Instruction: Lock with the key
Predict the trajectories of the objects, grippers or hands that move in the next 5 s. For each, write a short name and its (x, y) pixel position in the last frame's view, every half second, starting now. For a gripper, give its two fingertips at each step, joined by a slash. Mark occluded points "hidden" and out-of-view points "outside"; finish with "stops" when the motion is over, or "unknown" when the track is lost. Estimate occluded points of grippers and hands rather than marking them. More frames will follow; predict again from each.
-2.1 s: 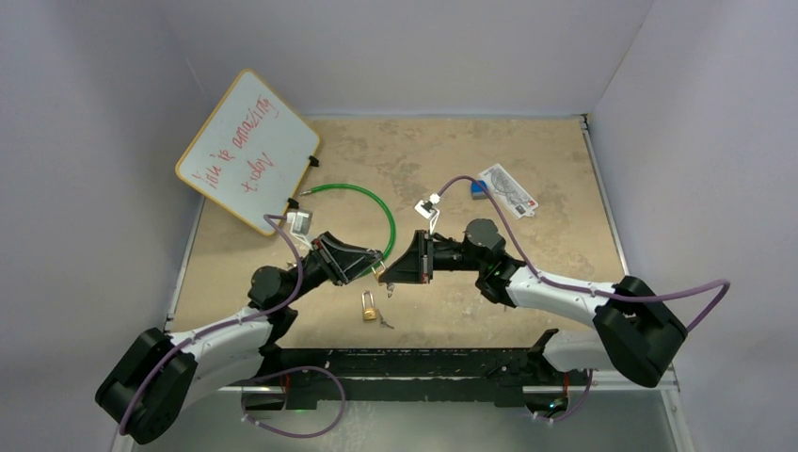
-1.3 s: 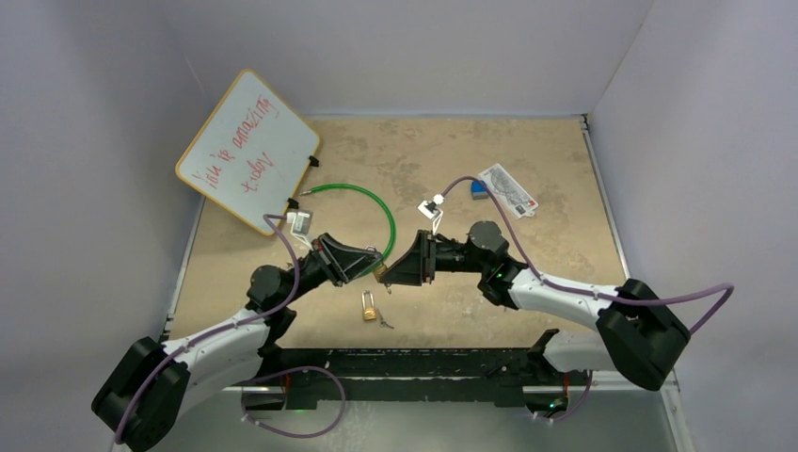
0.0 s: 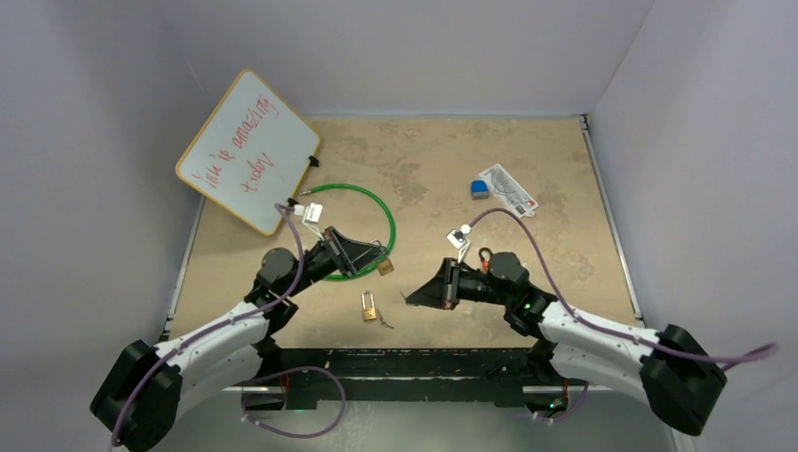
brass padlock: (384, 262) (398, 298) (404, 304) stops
small silver keys: (408, 301) (432, 299) (431, 303) (425, 306) (420, 311) (414, 310) stops
orange and black padlock: (490, 262) hidden hidden hidden (490, 262) (490, 262) (490, 262) (490, 262) (487, 263) (485, 261) (448, 243)
black-headed keys: hidden hidden hidden hidden hidden hidden (500, 287) (500, 287) (497, 287) (493, 284) (460, 272)
robot's left gripper: (385, 247)/(385, 247) (408, 292)/(410, 291) (410, 292)/(412, 291) (397, 290)/(409, 288) (385, 281)/(404, 280) (371, 268)/(391, 267) (363, 271)/(385, 270) (362, 271)/(385, 271) (362, 271)/(385, 271) (362, 272)/(385, 272) (364, 263)/(389, 265)
robot's right gripper: (407, 298)/(407, 298) (433, 298)/(433, 298) (429, 303)/(429, 303) (422, 303)/(422, 303) (418, 306)/(418, 306) (414, 295)/(426, 301) (460, 248)/(490, 258) (475, 255)/(504, 263) (476, 263)/(501, 268) (480, 266)/(497, 268) (442, 251)/(453, 247)

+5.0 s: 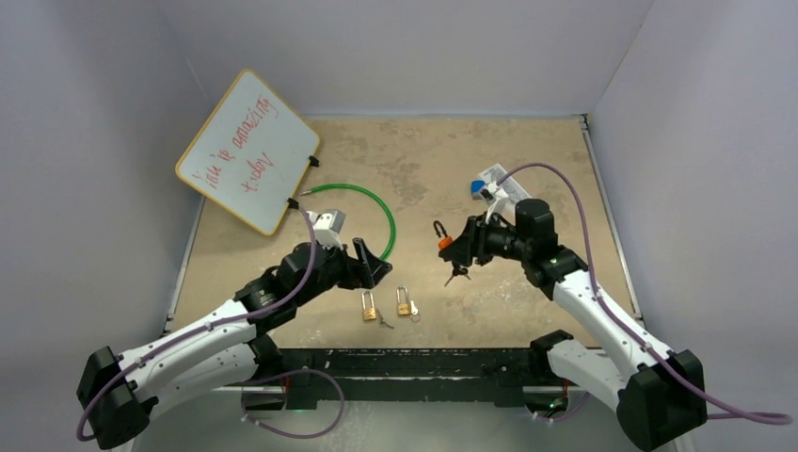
orange and black padlock: (445, 241) (422, 271) (416, 280) (416, 281) (416, 280) (415, 279) stops
black-headed keys: (458, 271) (438, 293) (437, 307) (438, 306) (434, 304) (437, 302) (436, 299) (434, 300) (436, 301) (433, 301) (430, 297)
robot's left gripper: (365, 261)/(390, 264) (374, 238)/(391, 256) (400, 261)/(402, 276) (403, 269)/(404, 271) (405, 267)/(405, 269) (406, 267)/(406, 269) (405, 262)/(405, 265) stops
robot's right gripper: (440, 252)/(450, 248) (427, 284)/(427, 277) (422, 293)/(421, 285) (422, 294)/(421, 286) (422, 294)/(421, 286) (421, 292)/(421, 285) (421, 291)/(419, 283) (422, 293)/(418, 283) (417, 291)/(417, 288) stops

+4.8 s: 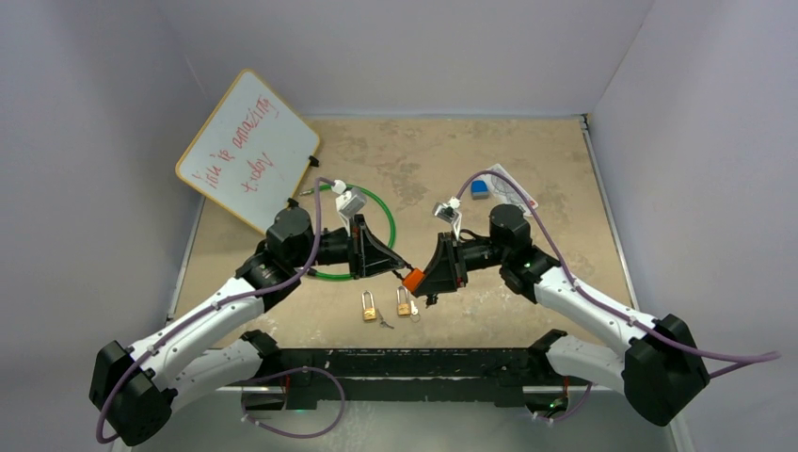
robot's right gripper: (414, 290)/(414, 287) (414, 290)/(414, 287) (413, 287)/(413, 284) (411, 283)/(411, 280) (409, 281)/(409, 279) (407, 279)/(408, 278) stops

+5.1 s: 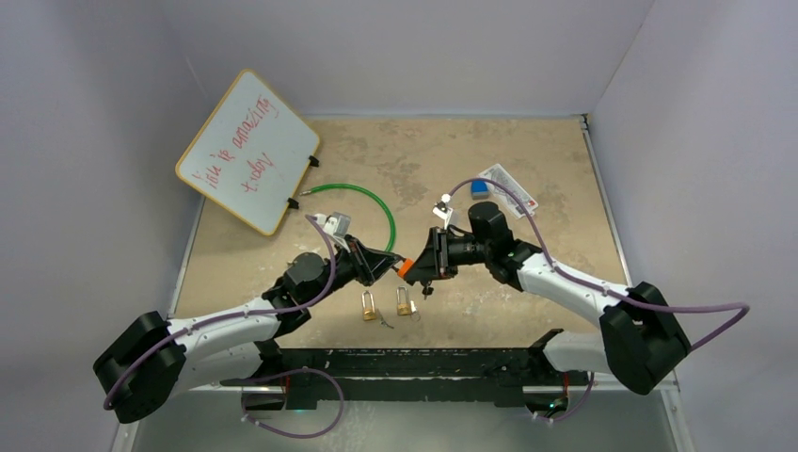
orange and black padlock: (404, 266) (400, 264) (398, 263) (395, 258) (393, 255) (391, 252) (390, 249) stops
black-headed keys: (426, 288) (423, 285) (421, 285) (417, 280) (415, 277) (413, 273) (412, 270) stops
robot's left gripper: (399, 259)/(401, 260) (395, 254)/(397, 255) (394, 254)/(396, 255) (391, 251)/(392, 251) (389, 247)/(390, 248) (387, 242)/(388, 243) (386, 239)/(387, 240) stops
robot's right gripper: (403, 275)/(407, 276) (398, 271)/(402, 272) (398, 271)/(401, 272) (395, 268)/(398, 269) (392, 264)/(395, 265) (389, 260)/(392, 261) (387, 257)/(390, 258) (384, 252)/(387, 253) stops

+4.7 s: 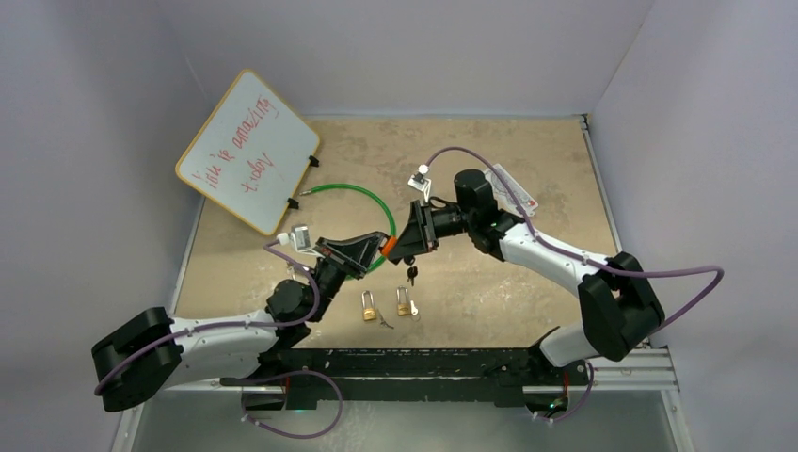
orange and black padlock: (388, 245) (391, 244) (391, 245) (394, 249) (400, 255) (403, 252) (403, 253) (403, 255) (404, 258) (407, 264) (407, 265)
black-headed keys: (410, 268) (414, 265) (414, 265) (417, 270) (420, 276) (422, 278) (423, 281) (424, 282) (423, 285) (422, 291) (422, 292)
robot's left gripper: (387, 238)/(388, 238) (391, 236)/(392, 237) (392, 237)/(393, 237) (386, 247)/(390, 249) (385, 245)/(397, 254) (398, 245)/(401, 249) (400, 244)/(401, 246) (400, 246)/(400, 247) (401, 249)/(401, 250) stops
robot's right gripper: (386, 254)/(388, 255) (388, 252)/(391, 252) (387, 253)/(391, 254) (386, 263)/(389, 262) (400, 263)/(403, 263) (402, 260)/(404, 260) (403, 261)/(404, 261) (402, 263)/(404, 262) (404, 269)/(407, 267) (413, 282)/(414, 280) (414, 284)/(415, 283)

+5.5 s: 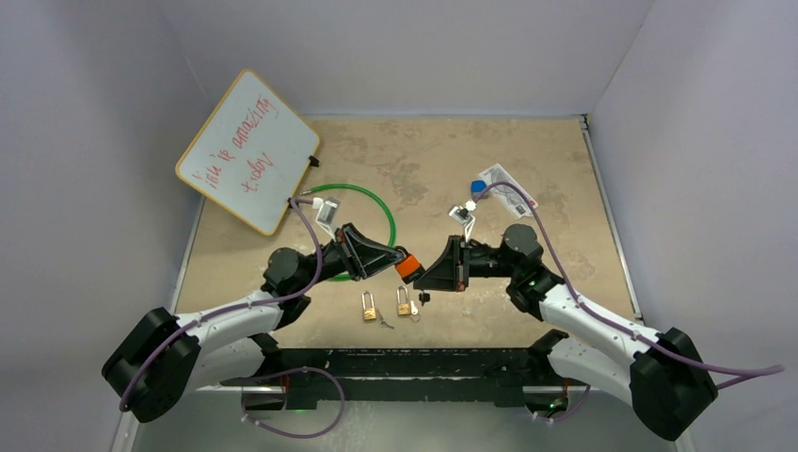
orange and black padlock: (407, 265) (409, 266) (419, 251) (433, 267) (446, 288) (450, 297) stops
black-headed keys: (423, 292) (426, 302) (448, 291) (459, 294) (468, 302) stops
robot's left gripper: (403, 252)/(403, 254) (403, 252)/(403, 253) (414, 238)/(415, 239) (451, 289)/(453, 290) (449, 290)/(451, 291) (444, 283)/(451, 285) (435, 275)/(451, 279) (375, 260)/(399, 260) (310, 283)/(336, 269) (297, 283)/(320, 269) (303, 275)/(317, 266)
robot's right gripper: (414, 283)/(414, 283) (423, 296)/(423, 296) (441, 286)/(441, 286) (479, 284)/(479, 284) (472, 289)/(472, 289) (471, 299)/(471, 299) (467, 294)/(467, 294) (453, 273)/(474, 276) (433, 241)/(457, 244) (409, 219)/(432, 219) (391, 212)/(412, 207)

